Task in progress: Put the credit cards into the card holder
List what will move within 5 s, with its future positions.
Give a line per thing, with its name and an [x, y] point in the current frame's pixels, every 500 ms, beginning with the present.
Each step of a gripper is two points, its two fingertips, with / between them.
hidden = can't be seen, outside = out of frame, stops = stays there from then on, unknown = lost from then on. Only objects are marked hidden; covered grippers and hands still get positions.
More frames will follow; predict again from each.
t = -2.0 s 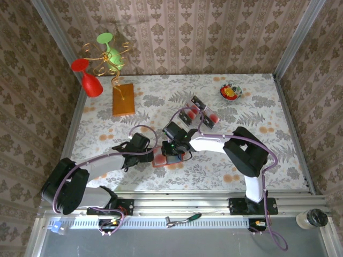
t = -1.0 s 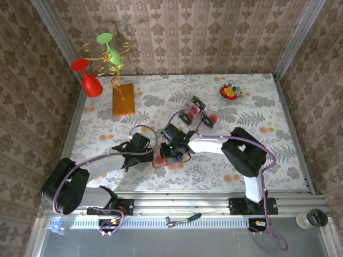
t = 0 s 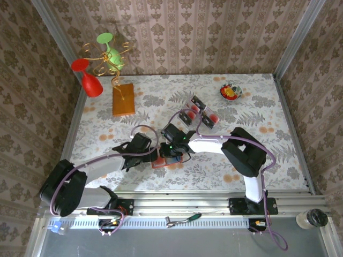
robot's left gripper: [137, 154]/[153, 153] [137, 154]/[153, 153] [137, 154]/[153, 152] [141, 147]/[157, 146] [144, 146]/[160, 146] [146, 145]/[163, 144] [152, 147]/[169, 148] [153, 149]/[169, 150] [153, 153]/[169, 154] stops
robot's right gripper: [162, 154]/[163, 154] [170, 144]/[177, 144] [182, 146]/[185, 145] [189, 150]/[190, 150] [181, 147]/[188, 147] [188, 150]/[188, 150] [186, 147]/[190, 147] [180, 149]/[181, 149] [177, 150]/[178, 150] stops

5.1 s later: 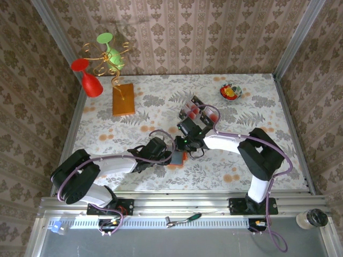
robot's left gripper: [154, 153]/[168, 155] [154, 153]/[168, 155] [154, 153]/[168, 155] [152, 151]/[167, 153] [138, 146]/[154, 146] [136, 149]/[151, 149] [138, 153]/[154, 153] [141, 156]/[156, 156] stops
robot's right gripper: [175, 148]/[179, 148] [174, 148]/[180, 149] [173, 149]/[177, 149] [167, 147]/[175, 149] [159, 146]/[168, 147] [154, 148]/[163, 150] [156, 145]/[165, 147] [158, 144]/[167, 146] [177, 145]/[187, 145] [189, 154]/[190, 154] [190, 153]/[194, 152]

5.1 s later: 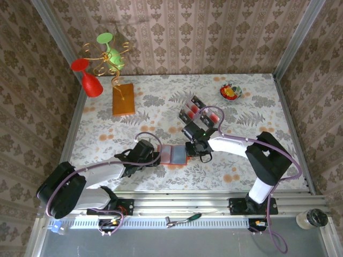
black credit card: [184, 116] [184, 116] [184, 118] [185, 119] [185, 119] [185, 119] [184, 119] [181, 119] [178, 119] [171, 143] [170, 150]
robot's right gripper: [190, 152]/[196, 152] [189, 120]/[197, 120] [185, 115]/[190, 114] [186, 116]/[189, 115] [185, 116]/[189, 114] [184, 115]/[188, 113] [185, 115]/[186, 114] [184, 114]/[184, 114] [178, 114]/[178, 114] [171, 141]/[172, 141] [171, 146]/[171, 146]

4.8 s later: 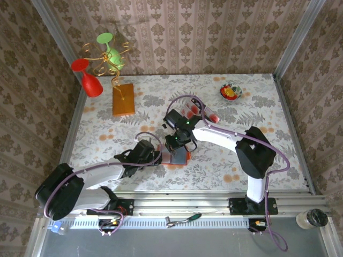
robot's right gripper: [171, 145]/[172, 145] [171, 146]/[171, 146] [171, 146]/[171, 146] [170, 147]/[171, 147] [174, 143]/[175, 143] [178, 147]/[179, 147] [176, 144]/[176, 144] [178, 147]/[178, 147] stops

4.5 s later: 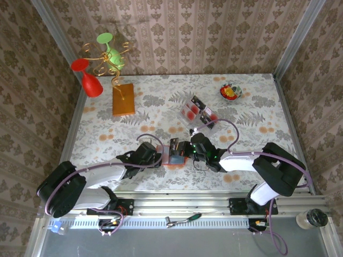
black credit card: [174, 147] [173, 147] [172, 148] [171, 149] [171, 154] [171, 155] [171, 156] [171, 156] [170, 156] [168, 157] [167, 157]
robot's left gripper: [141, 156]/[158, 157] [141, 156]/[158, 157] [141, 156]/[158, 156] [141, 156]/[158, 156] [141, 156]/[158, 156] [141, 156]/[158, 156] [141, 156]/[158, 156] [141, 156]/[158, 156] [141, 156]/[158, 156] [141, 156]/[158, 156] [129, 158]/[147, 156]
robot's right gripper: [178, 146]/[178, 146] [178, 147]/[178, 147] [177, 146]/[177, 147] [176, 148]/[176, 149] [176, 153]/[176, 153] [176, 154]/[176, 155] [178, 156]/[178, 156] [177, 156]/[178, 156] [175, 156]/[176, 156] stops

